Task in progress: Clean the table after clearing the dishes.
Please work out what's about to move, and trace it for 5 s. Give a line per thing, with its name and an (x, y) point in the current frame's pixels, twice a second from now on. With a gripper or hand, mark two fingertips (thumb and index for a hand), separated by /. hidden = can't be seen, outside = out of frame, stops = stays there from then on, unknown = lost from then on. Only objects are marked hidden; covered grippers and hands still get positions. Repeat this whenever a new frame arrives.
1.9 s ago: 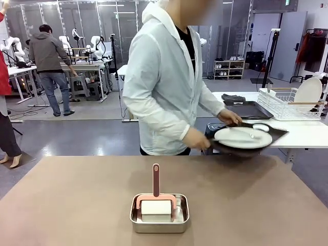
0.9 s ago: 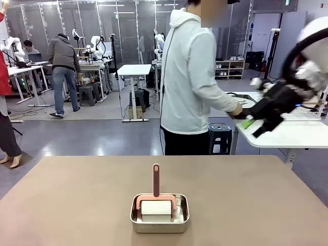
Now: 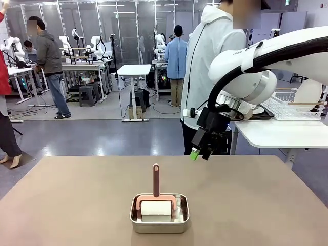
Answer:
pink lint roller: (156, 196) (156, 196) (156, 196) (156, 196) (156, 196) (156, 196) (156, 197) (156, 197) (156, 195) (158, 185) (171, 172)
metal fork: (249, 108) (249, 108) (249, 109) (250, 110) hidden hidden hidden hidden hidden hidden (267, 89)
human hand on the left: (251, 112)/(249, 116) (247, 109)/(244, 113) (244, 106)/(241, 110) (247, 106)/(244, 108) outside outside outside outside outside outside (266, 82)/(268, 85)
robot's right gripper: (205, 160)/(193, 160) (206, 160)/(194, 160) (192, 160)/(181, 163) (174, 164)/(166, 170) (161, 171)/(155, 176) (157, 178)/(152, 184) (158, 180)/(155, 184) (156, 182)/(155, 183) (156, 182)/(156, 183) (156, 173)/(155, 173) (175, 153)/(171, 154)

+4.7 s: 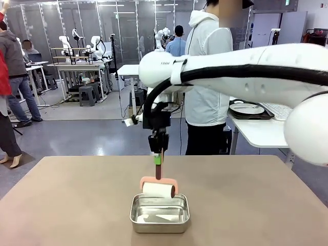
pink lint roller: (159, 178) (179, 168) (202, 170) (211, 174) (210, 175) (207, 178) (203, 182) (203, 184) (206, 186) (218, 187) (246, 187)
metal table knife: (244, 108) (244, 108) (244, 108) (244, 108) (244, 108) hidden hidden hidden (246, 90) (246, 92) (254, 90)
dark gray dishcloth: hidden (232, 89) (231, 90) hidden hidden hidden (243, 90) (247, 90) (249, 91) (246, 93) (240, 92)
human hand on the left: outside (266, 82)/(268, 85) (266, 84)/(267, 87) outside (248, 103)/(245, 106) (247, 96)/(245, 99) (247, 88)/(245, 92) (248, 86)/(246, 91) (248, 86)/(246, 90) (245, 89)/(243, 94) (255, 85)/(255, 88)
robot's right gripper: (161, 163)/(158, 164) (183, 151)/(178, 152) (213, 153)/(207, 153) (220, 159)/(213, 159) (217, 156)/(211, 156) (219, 158)/(214, 155) (218, 173)/(214, 170) (214, 177)/(210, 174) (219, 180)/(215, 176) (236, 181)/(232, 177) (259, 179)/(254, 176)

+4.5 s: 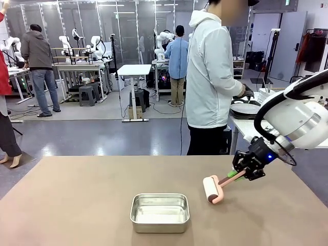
pink lint roller: (218, 187) (246, 187) (273, 188) (297, 187) (305, 182) (314, 177) (317, 179) (317, 179) (317, 179) (311, 168) (261, 149)
white plate: (247, 109) (247, 109) (247, 109) (247, 109) (247, 109) (247, 109) (245, 106) (239, 100) (248, 98) stops
metal table knife: (246, 92) (254, 90) (263, 87) (270, 86) (270, 89) (270, 93) (270, 94) (270, 94) (270, 94) (270, 94) hidden
dark gray dishcloth: (246, 93) (240, 92) (235, 91) (230, 91) hidden hidden hidden (247, 92) (247, 94) (251, 86) (250, 87)
human hand on the left: (245, 89)/(243, 94) (255, 85)/(255, 88) (264, 81)/(266, 82) (270, 80)/(274, 80) (260, 95)/(264, 96) (250, 109)/(254, 111) (244, 109)/(247, 112) (241, 99)/(238, 103) (248, 95)/(244, 99) (247, 92)/(244, 98) (248, 91)/(245, 96)
robot's right gripper: (236, 181)/(232, 177) (259, 179)/(254, 176) (289, 177)/(282, 175) (311, 177)/(304, 176) (320, 177)/(312, 176) (327, 162)/(319, 161) outside/(320, 164) outside/(320, 164) outside/(320, 164) (320, 153)/(312, 153) (265, 133)/(260, 136)

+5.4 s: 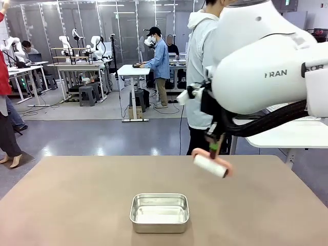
pink lint roller: (213, 158) (175, 176) (173, 178) (167, 182) (158, 190) (160, 196) stops
human hand on the left: outside outside outside outside outside outside outside (235, 125)/(230, 129) (224, 126)/(218, 129) (222, 126)/(215, 129) (221, 126)/(214, 129)
robot's right gripper: (218, 143)/(214, 148) (180, 159)/(178, 164) (176, 161)/(174, 167) (166, 166)/(165, 171) (157, 174)/(156, 179) (160, 182)/(160, 187) (160, 182)/(160, 186) (161, 174)/(160, 187) (160, 164)/(159, 180) stops

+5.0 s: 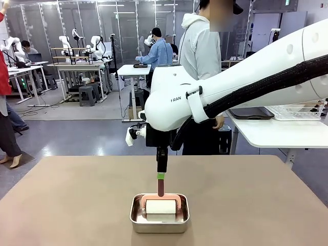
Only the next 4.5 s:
human hand on the left: (221, 126)/(214, 129) (209, 125)/(204, 128) (155, 132)/(152, 136) (128, 138)/(127, 143) (145, 144)/(143, 149) (139, 147)/(137, 151) (131, 149)/(130, 153) (126, 151)/(124, 155) stops
human hand on the right: outside outside outside (180, 139)/(181, 143) (192, 149)/(194, 153) (195, 151)/(197, 155) (184, 151)/(186, 155) stops
robot's right gripper: (161, 162)/(160, 179) (161, 162)/(160, 179) (158, 155)/(154, 168) (169, 130)/(162, 127) (235, 125)/(234, 110) (295, 133)/(298, 114) (325, 149)/outside stops

